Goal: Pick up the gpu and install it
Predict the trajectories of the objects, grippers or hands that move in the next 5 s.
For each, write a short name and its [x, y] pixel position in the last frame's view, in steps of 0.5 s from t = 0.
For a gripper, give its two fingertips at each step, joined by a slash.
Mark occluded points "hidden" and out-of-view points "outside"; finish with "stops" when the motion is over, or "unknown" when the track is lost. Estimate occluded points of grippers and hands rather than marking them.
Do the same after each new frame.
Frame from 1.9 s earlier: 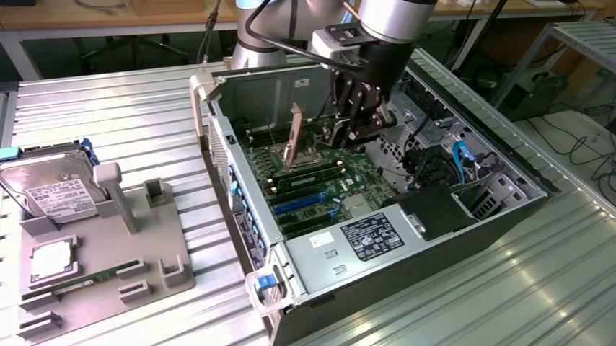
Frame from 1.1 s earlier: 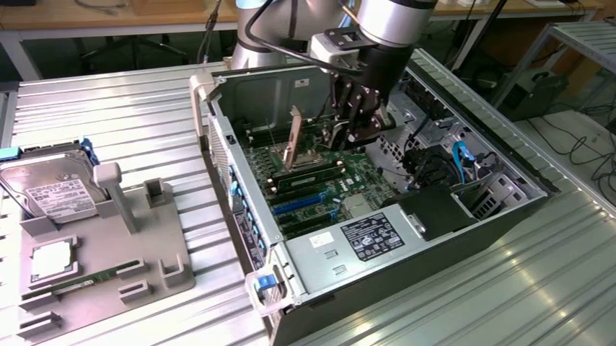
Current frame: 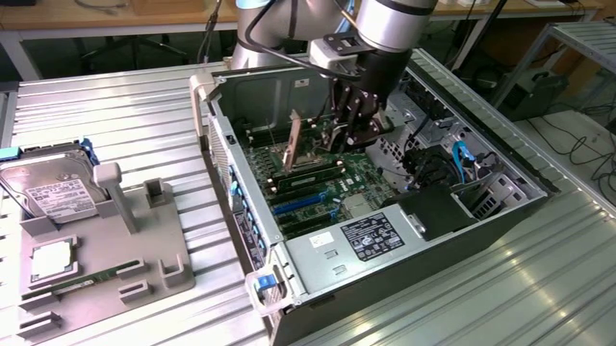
graphics card with metal bracket: [336, 139] [335, 141] [334, 143] [333, 144] [332, 146] [330, 147] [328, 149] [323, 153] [320, 157] [315, 162] [310, 167]
gripper: [339, 141]/[345, 149] [338, 142]/[344, 150] [338, 144]/[344, 152] [338, 145]/[343, 153] [337, 146]/[343, 154] [336, 148]/[342, 155] [333, 149]/[339, 157] [329, 154]/[334, 162] [326, 159]/[332, 167] [325, 163]/[331, 171] [317, 168]/[322, 176]

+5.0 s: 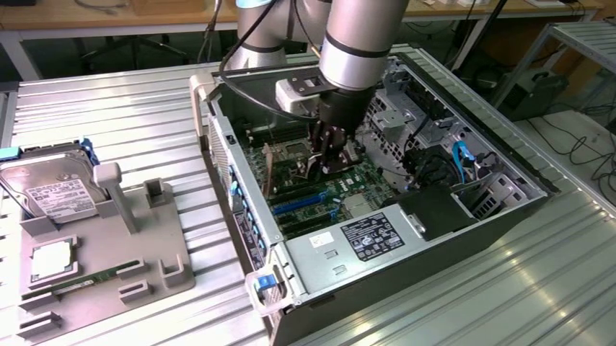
graphics card with metal bracket: [310, 167] [306, 171] [304, 175] [302, 177] [301, 180] [298, 183] [296, 186] [295, 189] stops
gripper: [317, 168]/[322, 176] [313, 173]/[318, 181] [310, 175]/[315, 183] [310, 178]/[315, 186] [309, 181]/[313, 189] [305, 184]/[310, 192] [303, 186]/[308, 195] [302, 188]/[307, 196] [302, 191]/[306, 199] stops

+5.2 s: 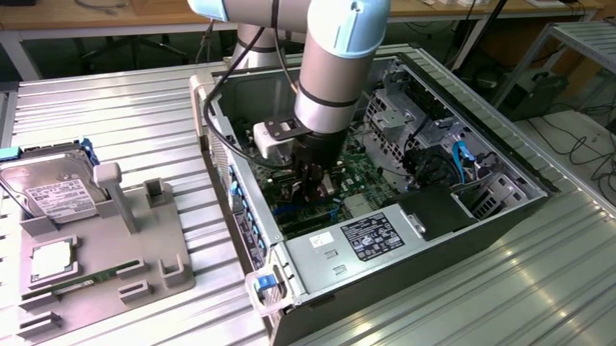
gripper: [300, 195]/[304, 203] [299, 197]/[304, 205] [299, 197]/[304, 205] [299, 197]/[304, 205] [299, 199]/[304, 207] [298, 202]/[303, 210] [298, 203]/[302, 211] [298, 203]/[302, 211] [298, 198]/[304, 209] [300, 188]/[307, 199] [302, 180]/[309, 191]

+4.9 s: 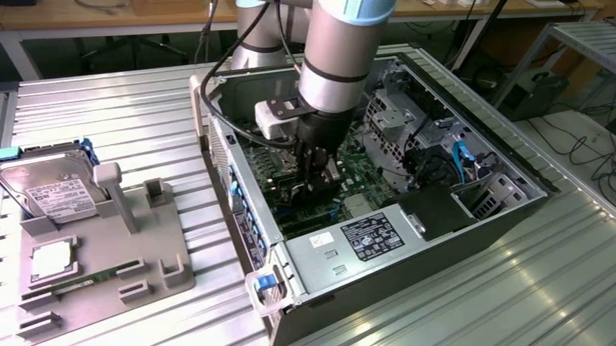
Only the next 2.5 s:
gripper: [302, 181]/[308, 193] [304, 172]/[311, 184] [305, 173]/[310, 182] stops

